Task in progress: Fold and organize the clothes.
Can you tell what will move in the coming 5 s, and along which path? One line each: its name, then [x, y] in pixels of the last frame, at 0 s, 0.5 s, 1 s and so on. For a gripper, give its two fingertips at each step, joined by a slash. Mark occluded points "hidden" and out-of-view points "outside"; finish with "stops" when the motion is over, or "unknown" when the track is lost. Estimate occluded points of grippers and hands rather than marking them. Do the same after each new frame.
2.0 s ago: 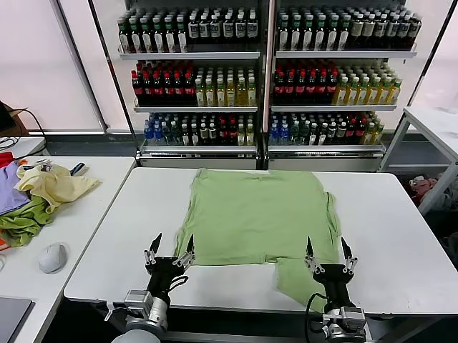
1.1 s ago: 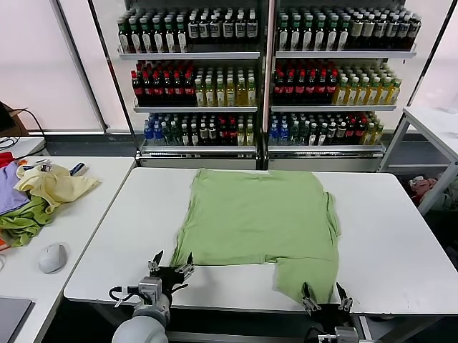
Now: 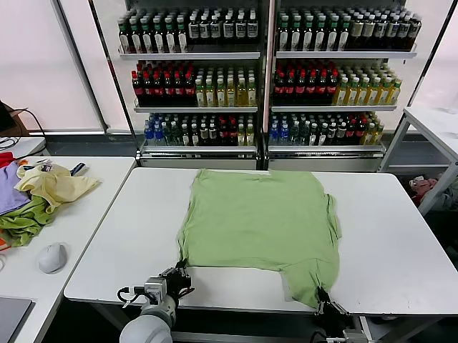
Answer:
light green shirt: [263, 227] [263, 218] [261, 208] [261, 205] [261, 204] [261, 204] [261, 204] [262, 206] [260, 218] [257, 234] [253, 243]
robot's left gripper: [183, 260]/[185, 260] [181, 236]/[183, 236] [186, 220]/[188, 220] [191, 213]/[193, 213] [179, 213]/[196, 215] [172, 221]/[197, 223] [183, 223]/[194, 223] [188, 226]/[190, 226] [183, 243]/[184, 243] [167, 268]/[169, 268] [144, 263]/[164, 263]
robot's right gripper: [319, 282]/[317, 282] [322, 241]/[320, 242] [322, 215]/[320, 215] [314, 205]/[311, 205] [325, 208]/[307, 209] [337, 224]/[310, 224] [330, 236]/[318, 235] [326, 238]/[323, 238] [329, 247]/[326, 247] [332, 262]/[324, 263] [342, 237]/[315, 241]

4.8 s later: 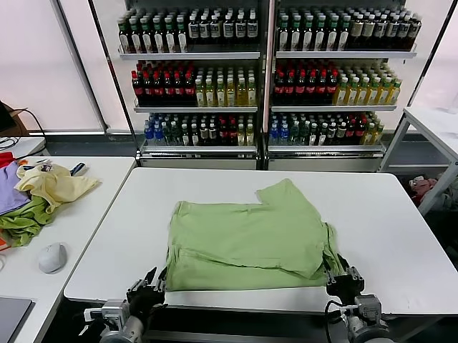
light green shirt: [253, 242] [252, 243] [252, 243] [252, 243] [252, 243] [251, 242] [250, 242] [250, 245] [250, 250] [250, 254] [249, 255]
robot's left gripper: [153, 270]/[165, 270] [141, 244]/[169, 243] [156, 212]/[182, 211] [167, 201]/[191, 201] [173, 206]/[194, 206] [182, 209]/[189, 209] [185, 206]/[187, 206] [183, 209]/[185, 209] [186, 227]/[188, 227] [180, 231]/[189, 232] [165, 243]/[191, 243]
robot's right gripper: [340, 251]/[321, 254] [333, 215]/[304, 217] [317, 187]/[292, 189] [312, 178]/[289, 179] [302, 187]/[281, 188] [294, 191]/[285, 192] [292, 189]/[290, 189] [299, 189]/[297, 189] [317, 208]/[315, 208] [322, 220]/[312, 220] [331, 226]/[305, 227]

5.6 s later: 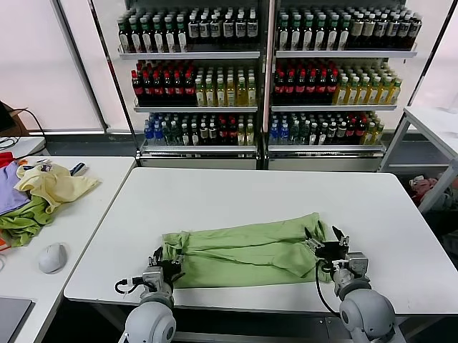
light green shirt: [248, 254] [229, 252] [210, 249] [230, 246] [249, 242] [250, 246] [250, 247] [250, 247] [250, 247] [239, 244] [191, 232]
robot's left gripper: [160, 251]/[179, 249] [161, 249]/[164, 248] [134, 230]/[137, 229] [183, 205]/[185, 204] [242, 203]/[244, 203] [268, 218]/[280, 212] [238, 226]/[259, 220] [197, 237]/[222, 233] [198, 246]/[219, 245] [208, 246]/[214, 246] [184, 229]/[186, 229]
robot's right gripper: [332, 228]/[305, 230] [336, 225]/[308, 226] [334, 220]/[305, 221] [337, 215]/[308, 217] [335, 212]/[306, 214] [332, 212]/[304, 214] [330, 211]/[303, 212] [328, 211]/[301, 213] [328, 210]/[300, 212] [326, 209]/[299, 210] [326, 206]/[299, 208]

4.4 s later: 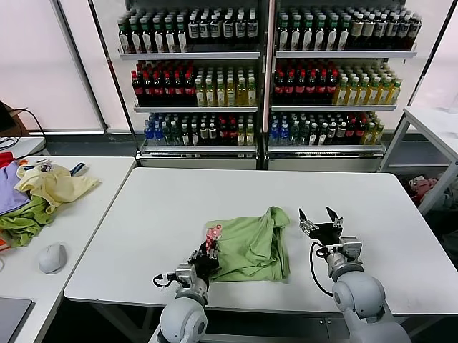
light green shirt: [248, 247] [200, 235] [163, 223] [172, 212] [190, 213] [211, 217] [229, 220] [232, 218] [236, 216] [249, 213] [269, 208]
robot's left gripper: [207, 246]/[215, 246] [194, 236]/[197, 235] [124, 199]/[126, 198] [172, 195]/[175, 194] [244, 201]/[248, 201] [274, 197]/[291, 200] [214, 187]/[241, 188] [151, 201]/[180, 199] [137, 209]/[168, 206] [137, 210]/[168, 207] [144, 214]/[174, 212]
robot's right gripper: [327, 209]/[299, 211] [326, 207]/[299, 209] [324, 206]/[297, 207] [328, 206]/[300, 207] [332, 204]/[303, 206] [336, 201]/[307, 202] [308, 206]/[281, 207] [281, 212]/[256, 214] [268, 214]/[257, 215] [284, 204]/[282, 204] [316, 193]/[314, 193]

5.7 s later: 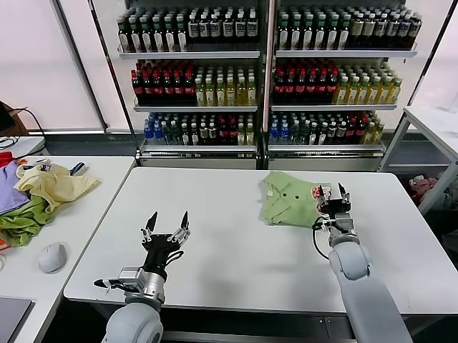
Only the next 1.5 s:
robot's left gripper: [155, 216]/[185, 214] [169, 214]/[200, 215] [174, 215]/[205, 217] [176, 216]/[208, 219]
robot's right gripper: [339, 186]/[321, 187] [355, 203]/[326, 204] [363, 216]/[332, 217] [361, 220]/[329, 220]

